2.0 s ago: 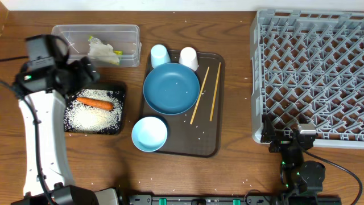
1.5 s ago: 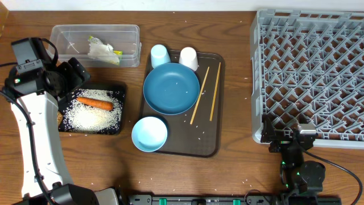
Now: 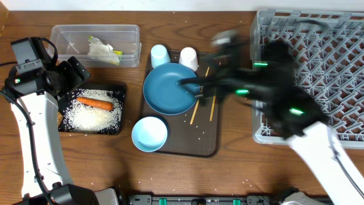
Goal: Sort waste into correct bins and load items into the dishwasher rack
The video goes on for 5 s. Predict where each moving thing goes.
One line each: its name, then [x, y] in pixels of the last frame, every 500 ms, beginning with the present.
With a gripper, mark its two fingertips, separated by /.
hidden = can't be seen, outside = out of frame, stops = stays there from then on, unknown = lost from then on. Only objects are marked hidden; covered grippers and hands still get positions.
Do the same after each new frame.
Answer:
robot's right gripper: [176, 85]/[195, 64] [137, 123]/[154, 100] [136, 160]/[143, 139] [141, 158]/[145, 145] [144, 157]/[147, 147] [146, 154]/[147, 150] [146, 151]/[146, 151] [137, 143]/[137, 143] [144, 134]/[148, 123] [143, 156]/[147, 141] [149, 154]/[151, 146]

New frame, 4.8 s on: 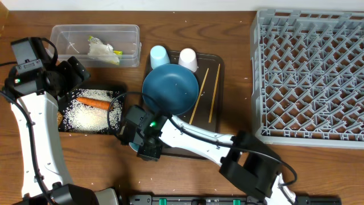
light blue bowl: [146, 137] [145, 136] [139, 135] [149, 110] [192, 55] [260, 39] [278, 35] [284, 36] [288, 35] [297, 35] [305, 41]
robot's right gripper: [147, 156]/[151, 143] [149, 148]/[149, 148] [134, 149]/[134, 149] [145, 114]/[145, 114] [193, 56]/[193, 56] [257, 33]/[257, 33] [282, 30]/[282, 30] [279, 35]/[279, 35] [277, 34]/[277, 34] [302, 34]/[302, 34] [305, 37]/[305, 37]

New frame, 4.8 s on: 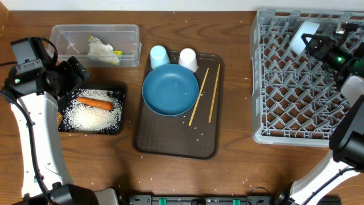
light blue bowl: [304, 38] [305, 46] [306, 54] stops
dark blue plate: [170, 89] [170, 89] [170, 89] [170, 89] [170, 89] [170, 89] [170, 89] [170, 87] [170, 87] [167, 85] [165, 81]
robot's right gripper: [303, 35]/[303, 35] [313, 42]/[314, 46] [333, 49]/[346, 64] [244, 46]/[267, 42] [157, 106]/[173, 86] [151, 119]/[163, 100] [154, 119]/[164, 104] [157, 116]/[162, 109] [157, 108]/[157, 108] [152, 106]/[152, 106] [148, 99]/[148, 99]

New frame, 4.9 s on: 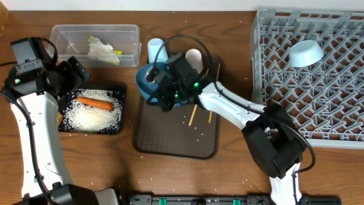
dark blue plate: [164, 84] [171, 71] [177, 58] [232, 56] [298, 58] [349, 59] [341, 59] [333, 59] [337, 60] [340, 60] [331, 60]
light blue cup: [158, 51] [160, 55] [162, 60] stops
robot's right gripper: [149, 101]/[149, 101] [150, 88]/[150, 88] [166, 63]/[166, 63] [228, 31]/[228, 31] [321, 29]/[321, 29] [353, 47]/[353, 47] [341, 49]/[341, 49] [333, 49]/[333, 49] [339, 45]/[339, 45] [341, 46]/[341, 46] [356, 49]/[356, 52]

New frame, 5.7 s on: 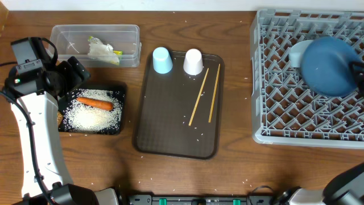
dark blue plate: [332, 67] [345, 87] [345, 88] [346, 90] [347, 91] [344, 87] [336, 75] [327, 63] [323, 59] [323, 61] [330, 65]
robot's right gripper: [349, 62]/[352, 69] [302, 51]/[325, 57] [314, 71]/[334, 78] [316, 85]/[333, 92] [325, 84]/[325, 84] [319, 56]/[319, 56] [309, 42]/[309, 42] [313, 43]/[313, 43] [325, 46]/[325, 46] [323, 48]/[323, 48] [336, 51]/[336, 51]

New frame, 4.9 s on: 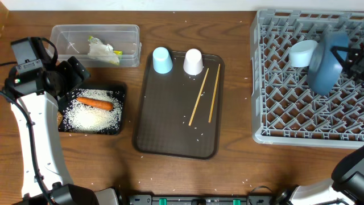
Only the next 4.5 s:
dark blue plate: [328, 63] [338, 75] [337, 95] stops
robot's right gripper: [333, 49]/[333, 49] [349, 60]/[357, 76] outside [284, 37]/[310, 43] [188, 70]/[214, 67] [188, 85]/[211, 84] [189, 90]/[207, 90] [197, 91]/[207, 91] [196, 91]/[203, 91] [196, 93]/[202, 94]

